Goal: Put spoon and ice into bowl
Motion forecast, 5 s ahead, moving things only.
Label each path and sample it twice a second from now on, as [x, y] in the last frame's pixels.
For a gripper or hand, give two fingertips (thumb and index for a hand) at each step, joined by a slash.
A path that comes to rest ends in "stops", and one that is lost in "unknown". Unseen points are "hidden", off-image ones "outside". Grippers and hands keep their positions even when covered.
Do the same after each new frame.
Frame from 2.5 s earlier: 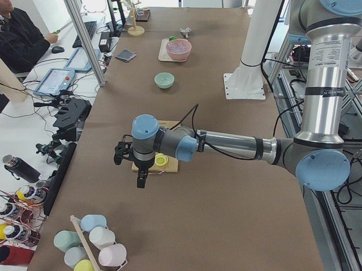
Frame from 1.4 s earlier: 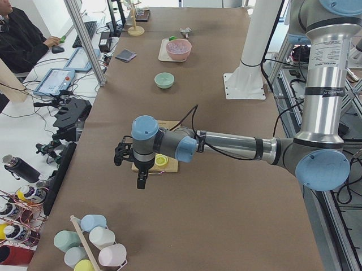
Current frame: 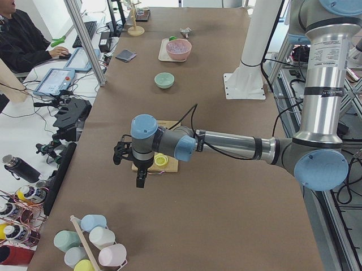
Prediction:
person's hand: [64, 55]/[69, 53] [62, 37]/[65, 38] [63, 40]/[67, 41] [64, 40]/[67, 41] [64, 40]/[68, 41] [63, 39]/[68, 41] [62, 39]/[67, 41] stops
robot's left gripper: [141, 185]/[145, 167] [141, 185]/[145, 166] [140, 183]/[145, 164] [134, 167]/[141, 150] [132, 140]/[141, 127] [136, 130]/[145, 118] stops
robot's right gripper: [181, 4]/outside [181, 4]/outside [181, 4]/outside [178, 4]/outside [174, 5]/[172, 1] [170, 11]/[168, 8] [166, 26]/[165, 22] [174, 42]/[172, 38] [179, 49]/[177, 45] stops

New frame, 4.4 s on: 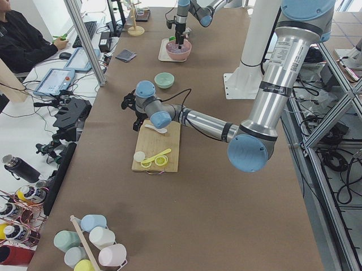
white spoon: [157, 129] [157, 129] [157, 129] [157, 129] [157, 129] [157, 129] [157, 129] [157, 129] [157, 129] [153, 125] [149, 120]
clear ice cube: hidden hidden hidden hidden [179, 49] [175, 48] [172, 46] [169, 47] [167, 50] [166, 53] [166, 55]
robot's left gripper: [138, 130]/[146, 118] [138, 130]/[146, 118] [138, 130]/[145, 118] [138, 130]/[145, 118] [138, 130]/[146, 118] [143, 129]/[151, 117] [146, 129]/[153, 120] [148, 130]/[154, 121] [149, 130]/[154, 123] [151, 129]/[152, 127] [149, 126]/[150, 124]
robot's right gripper: [180, 49]/[178, 45] [180, 51]/[178, 46] [181, 52]/[179, 47] [180, 51]/[179, 50] [180, 50]/[179, 49] [176, 48]/[176, 47] [172, 46]/[172, 46] [169, 49]/[168, 48] [167, 52]/[167, 51] stops

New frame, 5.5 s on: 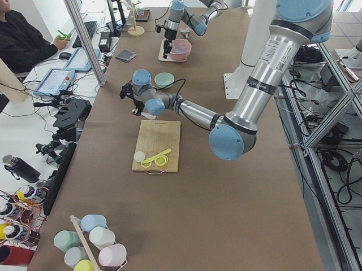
white spoon: [145, 115] [141, 101] [139, 92] [141, 92] [146, 86] [151, 76] [155, 78] [158, 80] [161, 82] hidden hidden
clear ice cube: [165, 58] [168, 68] [168, 76] [165, 76] hidden hidden hidden hidden hidden hidden hidden
person's hand: [59, 36]/[67, 39] [60, 36]/[68, 39] [60, 36]/[68, 39] [60, 36]/[68, 39] [59, 36]/[68, 39] [59, 36]/[67, 39] [59, 37]/[67, 39] [59, 38]/[67, 40] [58, 38]/[66, 40] [54, 37]/[62, 39] [52, 35]/[60, 39]
robot's left gripper: [139, 114]/[140, 112] [136, 97]/[136, 94] [136, 93]/[137, 91] [140, 92]/[140, 90] [144, 83]/[143, 81] [149, 77]/[148, 74] [158, 81]/[157, 79] [161, 81]/[160, 78] [152, 83]/[150, 71] [139, 94]/[142, 82] [128, 124]/[135, 111]
robot's right gripper: [165, 59]/[165, 58] [169, 73]/[168, 71] [167, 79]/[167, 78] [164, 77]/[163, 75] [163, 63]/[162, 59] [160, 42]/[159, 39] [159, 33]/[157, 31] [158, 30]/[156, 28] [156, 21]/[155, 18] [162, 7]/[160, 2] outside

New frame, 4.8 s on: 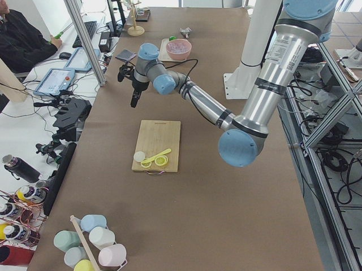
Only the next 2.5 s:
robot's left gripper: [132, 109]/[137, 96] [127, 145]/[136, 131] [137, 185]/[144, 167] [147, 189]/[150, 169] stops
robot's right gripper: outside [177, 1]/outside [180, 5]/[179, 0] [184, 5]/[184, 0] stops

